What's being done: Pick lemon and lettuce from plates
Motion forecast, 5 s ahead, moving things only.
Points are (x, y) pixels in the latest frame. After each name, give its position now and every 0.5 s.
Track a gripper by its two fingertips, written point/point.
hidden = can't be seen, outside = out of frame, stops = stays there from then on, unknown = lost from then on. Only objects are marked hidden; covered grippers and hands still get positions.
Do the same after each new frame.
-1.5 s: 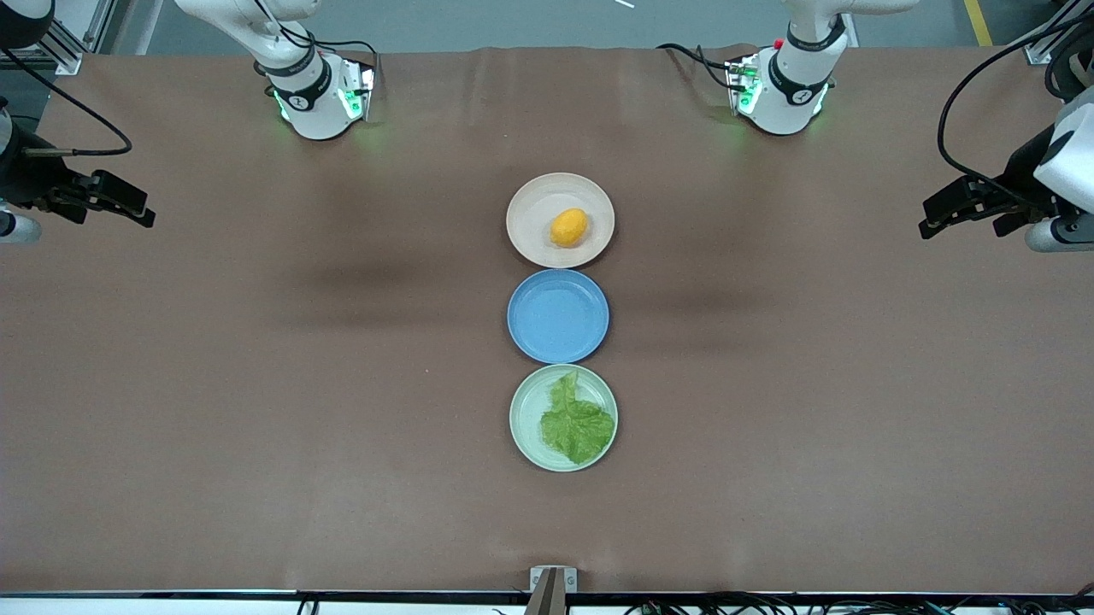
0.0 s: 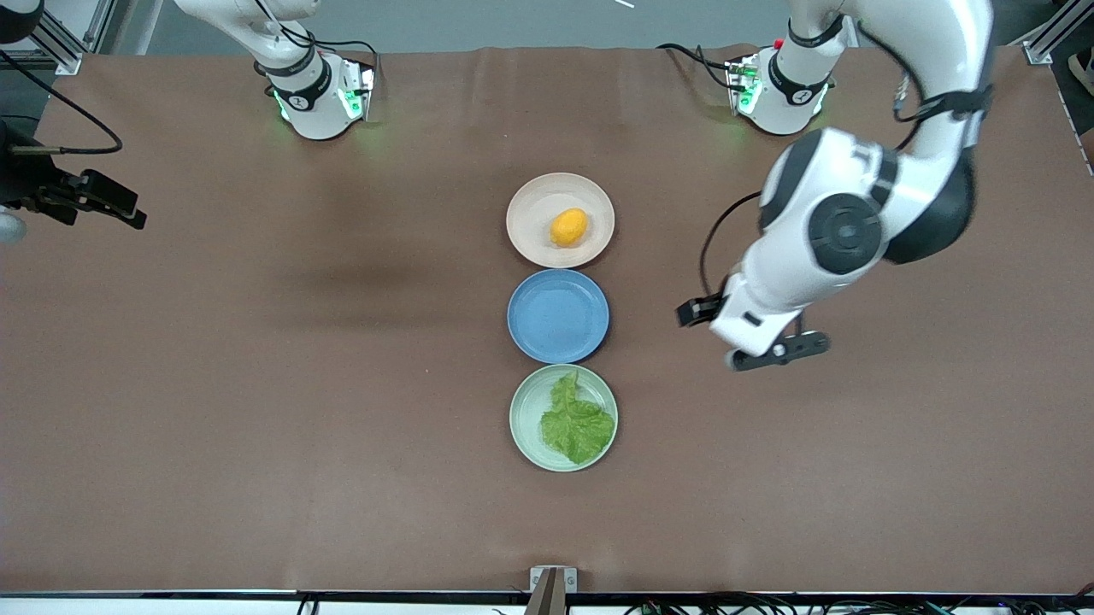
yellow lemon: (569, 227) (569, 227) (569, 227) (569, 227) (569, 227) (569, 227) (568, 227) (567, 229) (552, 243) (466, 299) (349, 352)
green lettuce leaf: (576, 422) (576, 422) (576, 422) (576, 422) (576, 422) (577, 421) (578, 419) (598, 415) (673, 385) (775, 326) (791, 319)
robot's left gripper: (686, 324)/(740, 311) (597, 403)/(629, 369) (571, 408)/(593, 372) (574, 420)/(595, 385) (574, 425)/(594, 392) (577, 422)/(591, 399) (581, 416)/(586, 408) (580, 424)/(580, 423) (686, 379)/(687, 378) (781, 323)/(782, 322) (798, 318)/(799, 318)
robot's right gripper: (80, 222)/(143, 225) (198, 260)/(253, 266) (415, 215)/(461, 238) (524, 202)/(561, 227) (547, 223)/(582, 246) (553, 222)/(588, 243) (559, 214)/(593, 233) (555, 219)/(587, 236) (554, 229)/(580, 244) (450, 296)/(483, 308) (330, 355)/(363, 357)

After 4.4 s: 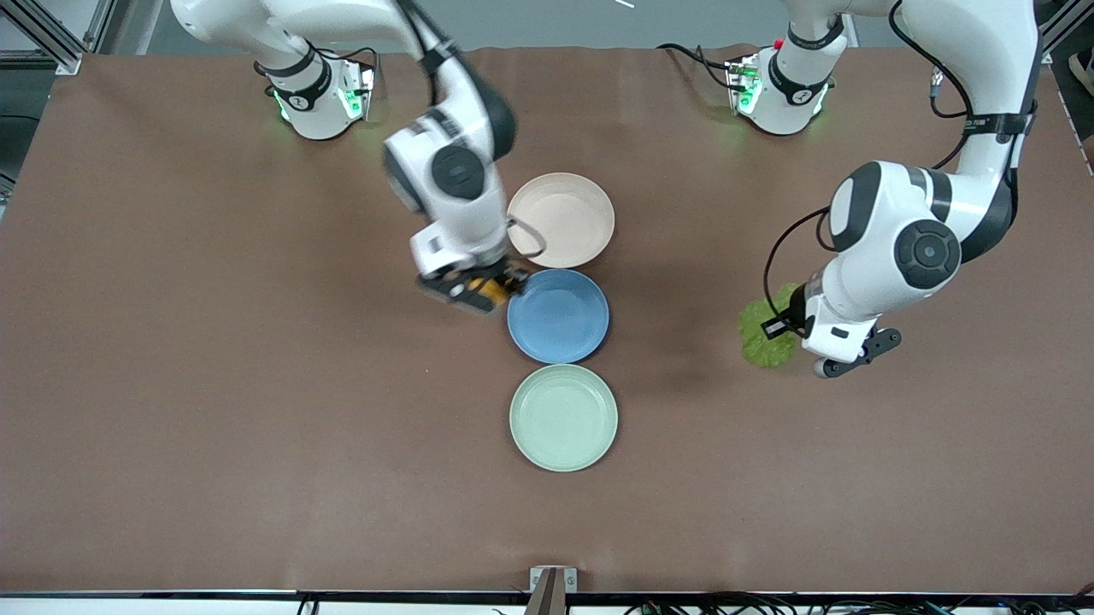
yellow lemon: (489, 289) (356, 351) (326, 354) (312, 346) (307, 338) stops
green lettuce leaf: (771, 328) (793, 318) (780, 322) stops
robot's left gripper: (773, 329)/(775, 328) (797, 318)/(799, 317) (791, 323)/(795, 323) (783, 323)/(811, 317) (812, 301)/(861, 293) (893, 267)/(953, 265) (934, 252)/(1002, 253) (950, 237)/(1022, 239) stops
robot's right gripper: (478, 280)/(511, 293) (339, 350)/(373, 354) (305, 363)/(337, 361) (296, 346)/(326, 343) (290, 341)/(327, 338) (236, 336)/(283, 333) (137, 306)/(197, 302) (121, 301)/(183, 297) (122, 281)/(183, 278) (115, 243)/(175, 240) (104, 228)/(168, 224)

